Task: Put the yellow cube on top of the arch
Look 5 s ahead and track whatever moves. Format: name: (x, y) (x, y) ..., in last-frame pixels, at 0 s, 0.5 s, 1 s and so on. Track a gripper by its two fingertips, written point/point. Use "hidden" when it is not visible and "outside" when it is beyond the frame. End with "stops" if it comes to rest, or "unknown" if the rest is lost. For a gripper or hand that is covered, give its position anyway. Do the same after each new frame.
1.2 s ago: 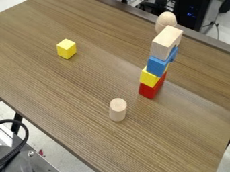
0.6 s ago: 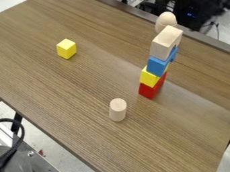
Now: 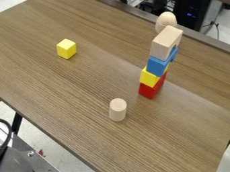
yellow cube: (66, 49) (66, 49) (66, 49) (66, 49) (66, 49) (75, 37) (84, 25) (107, 10) (126, 0) hidden hidden
black robot gripper: outside (89, 20)/(120, 21) (74, 45)/(99, 42) (64, 46)/(87, 42) (60, 47)/(80, 41) (68, 38)/(87, 35) (76, 30)/(94, 29) outside outside outside outside

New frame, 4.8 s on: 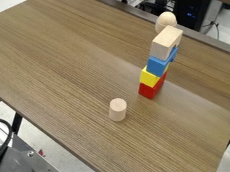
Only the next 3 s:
yellow cube: hidden hidden (178, 5) (178, 13) (175, 17) (172, 20) (172, 20)
black robot gripper: outside outside (165, 6)/(188, 14) (164, 15)/(187, 25) (161, 19)/(184, 28) (158, 22)/(181, 32) (158, 23)/(181, 32)

